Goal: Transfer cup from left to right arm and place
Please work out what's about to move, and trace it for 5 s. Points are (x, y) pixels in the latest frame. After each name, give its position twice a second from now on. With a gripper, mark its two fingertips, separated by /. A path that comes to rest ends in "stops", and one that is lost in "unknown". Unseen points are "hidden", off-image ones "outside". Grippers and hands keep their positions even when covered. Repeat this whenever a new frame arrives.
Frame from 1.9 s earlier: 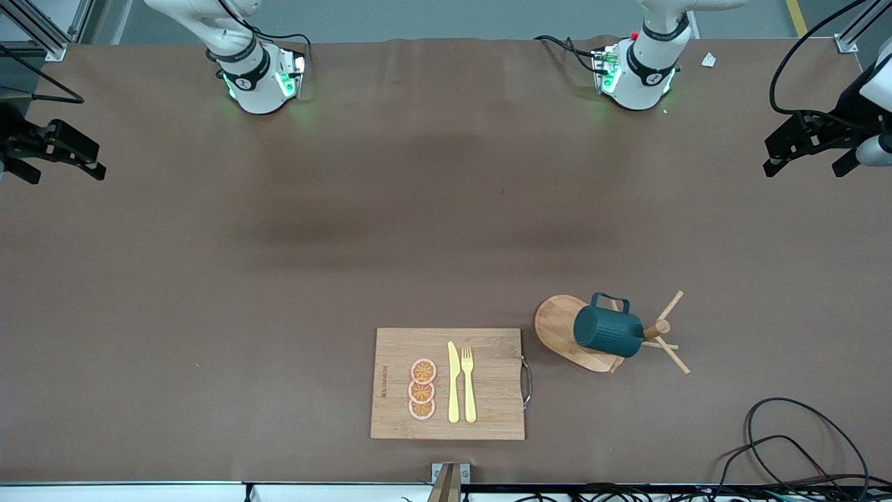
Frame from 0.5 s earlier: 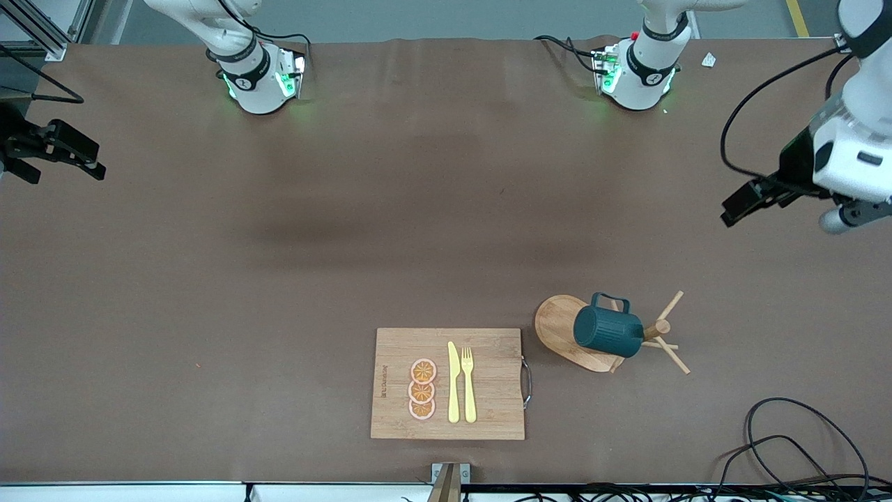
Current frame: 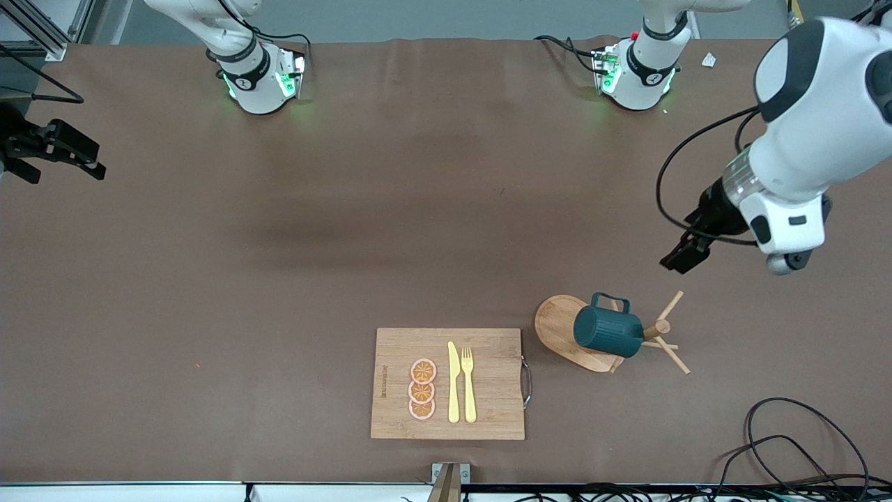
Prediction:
dark teal mug: (608, 328) (608, 328) (608, 328) (608, 328) (606, 330) (590, 329) (552, 313) (504, 287) (462, 267) (425, 253) (408, 243)
robot's left gripper: (666, 265)/(688, 226) (630, 314)/(636, 270) (615, 334)/(617, 290) (603, 350)/(602, 306) (599, 355)/(597, 313) (592, 356)/(590, 317) (551, 340)/(552, 301) (481, 297)/(500, 267) (417, 255)/(451, 239) (391, 250)/(428, 244) (391, 246)/(423, 243)

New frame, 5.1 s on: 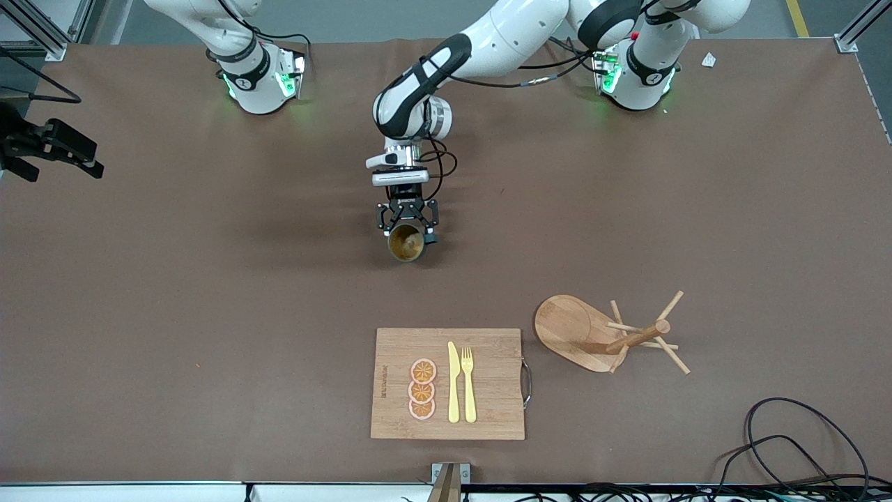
robot's left gripper: (393, 247)/(425, 245) (396, 238)/(426, 236) (396, 219)/(430, 214) (386, 197)/(421, 186) (397, 190)/(440, 175) (450, 230)/(501, 222) (519, 271)/(572, 270) (614, 265)/(671, 267) (681, 225)/(741, 226) (736, 191)/(796, 193) (745, 182)/(806, 185)
robot's right gripper: (39, 176)/(99, 173) (39, 176)/(99, 173) (39, 176)/(99, 173) (43, 175)/(104, 171) (116, 169)/(173, 168) (208, 197)/(261, 195) (281, 224)/(325, 226) (320, 221)/(360, 227) (347, 214)/(385, 218) (360, 209)/(397, 212) (371, 210)/(406, 215)

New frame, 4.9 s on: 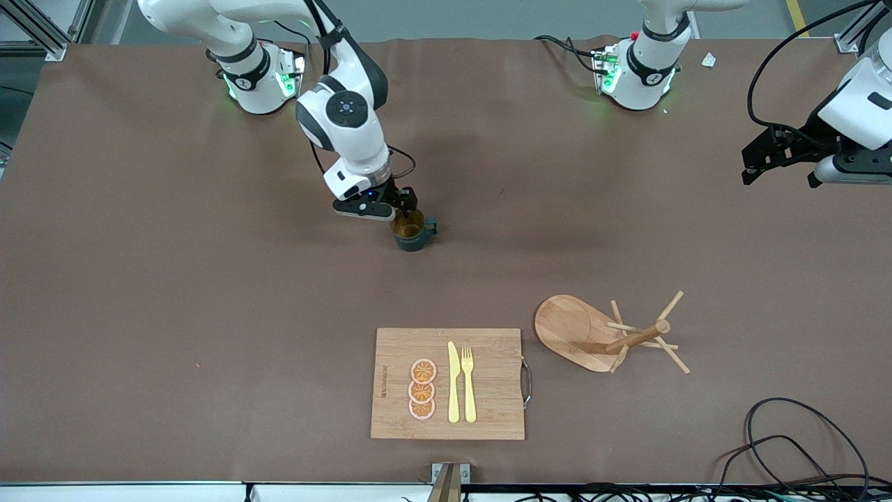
dark teal mug: (411, 229) (411, 229) (411, 229) (409, 232) (386, 237) (333, 240) (291, 246) (241, 258) (217, 257) (225, 244) (222, 243)
robot's left gripper: (747, 181)/(807, 183) (747, 191)/(808, 194) (731, 179)/(793, 184) (749, 144)/(814, 146) (746, 128)/(812, 130) (737, 148)/(801, 151) (724, 162)/(786, 165) (724, 161)/(786, 165) (726, 162)/(788, 166) (743, 175)/(806, 177) (742, 195)/(804, 197)
robot's right gripper: (370, 210)/(405, 215) (373, 215)/(405, 221) (381, 219)/(400, 223) (393, 223)/(394, 223) (367, 232)/(368, 232) (317, 240)/(318, 239) (273, 255)/(274, 254) (223, 268)/(223, 267) (211, 266)/(210, 265) (230, 247)/(229, 246) (222, 247)/(221, 246)

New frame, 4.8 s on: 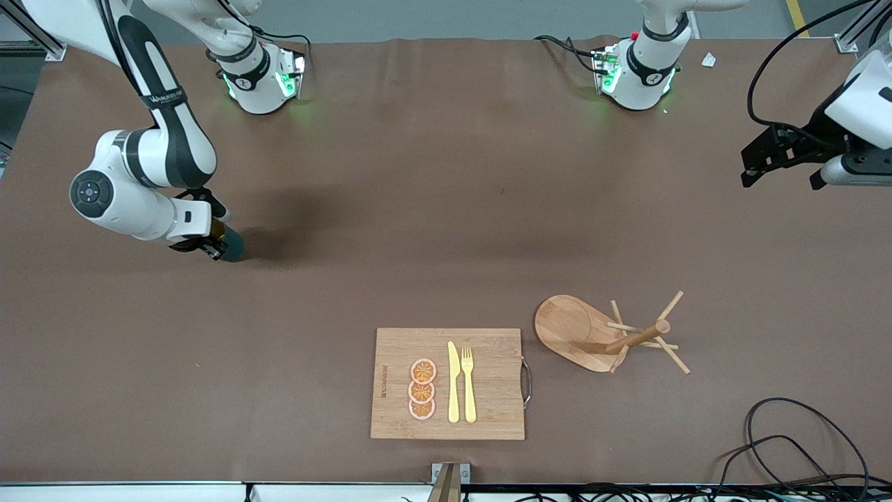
robot's left gripper: (746, 182)/(810, 185) (741, 201)/(803, 204) (763, 209)/(825, 209) (756, 212)/(817, 213) (752, 212)/(813, 213) (756, 213)/(817, 213) stops
robot's right gripper: (222, 246)/(221, 246) (223, 250)/(221, 249) (222, 254)/(221, 253) (216, 256)/(213, 254) (219, 265)/(201, 246) (209, 265)/(187, 239) (144, 269)/(148, 227) (77, 262)/(114, 221) (41, 230)/(92, 196) (46, 213)/(100, 192) (54, 188)/(110, 187)

